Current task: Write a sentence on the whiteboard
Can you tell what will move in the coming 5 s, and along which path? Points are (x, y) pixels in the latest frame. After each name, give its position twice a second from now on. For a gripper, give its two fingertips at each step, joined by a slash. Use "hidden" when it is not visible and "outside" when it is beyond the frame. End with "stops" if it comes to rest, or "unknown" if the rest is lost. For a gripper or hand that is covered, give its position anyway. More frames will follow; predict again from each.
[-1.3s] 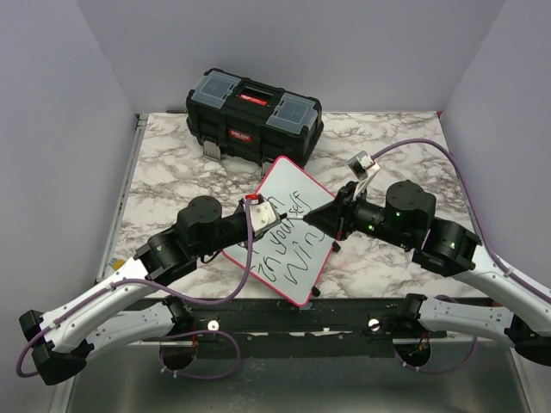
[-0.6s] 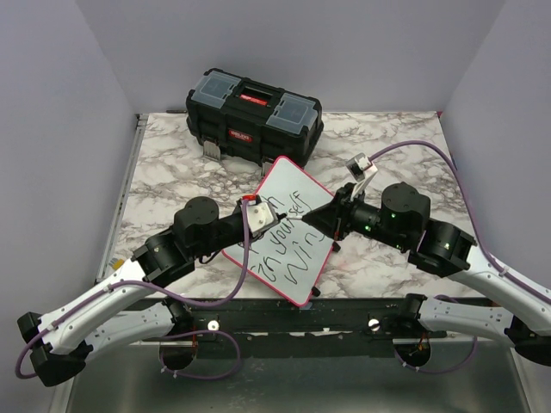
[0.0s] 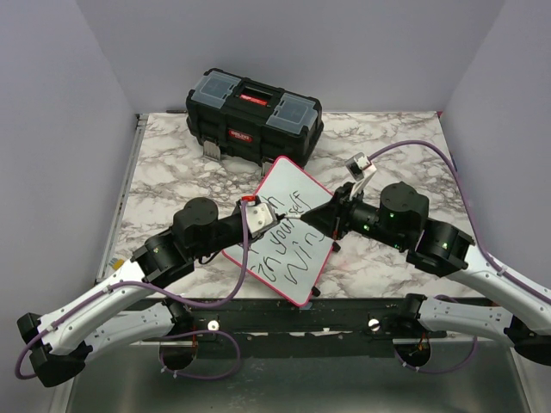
white marker pen: (305, 217) (304, 222) (306, 219) (306, 217) (306, 216) (307, 215) (306, 215) (305, 215) (303, 219) (300, 224) (296, 230)
black marker cap: (280, 217) (281, 217) (281, 217) (280, 218) (280, 219) (280, 219) (280, 219) (279, 217) (277, 220) (276, 226) (275, 234)
robot's left gripper: (278, 217)/(280, 220) (278, 217)/(279, 220) (278, 217)/(279, 220) (278, 219)/(279, 221) (279, 219)/(280, 222) (279, 219)/(280, 222) (279, 219)/(280, 222) (278, 217)/(279, 219) (277, 217)/(278, 220) (275, 225)/(276, 228) (274, 234)/(275, 237)
robot's right gripper: (302, 216)/(304, 215) (299, 219)/(301, 218) (302, 218)/(303, 217) (307, 214)/(308, 212) (304, 214)/(306, 213) (302, 214)/(304, 213) (302, 215)/(304, 214) (302, 215)/(304, 214) (300, 216)/(301, 215) (292, 223)/(293, 222) (283, 232)/(284, 230)

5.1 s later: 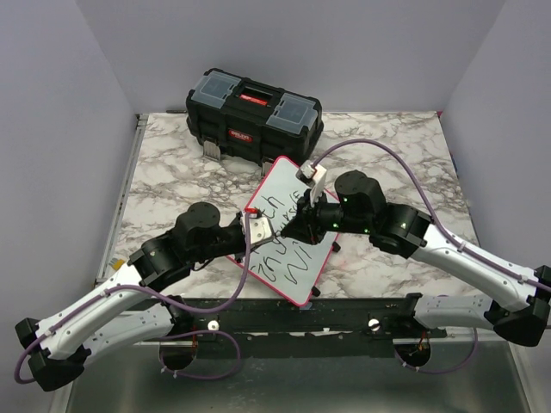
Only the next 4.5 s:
white marker pen: (295, 231) (291, 240) (290, 241) (315, 223) hidden hidden (363, 224) stops
black marker cap: (275, 236) (275, 244) (275, 244) (299, 220) hidden hidden (364, 208) stops
robot's left gripper: (273, 235)/(274, 238) (271, 247)/(272, 249) (270, 246)/(270, 248) (269, 210)/(277, 227) (241, 180)/(257, 194) (190, 163)/(218, 171) (180, 164)/(211, 167) (181, 163)/(215, 167) (175, 168)/(211, 170) (166, 209)/(200, 212)
robot's right gripper: (281, 233)/(283, 231) (277, 244)/(278, 242) (277, 242)/(278, 240) (305, 218)/(307, 217) (355, 197)/(358, 198) (375, 206)/(377, 207) (365, 213)/(380, 220) (364, 203)/(390, 216) (358, 170)/(385, 179) (373, 181)/(397, 184)

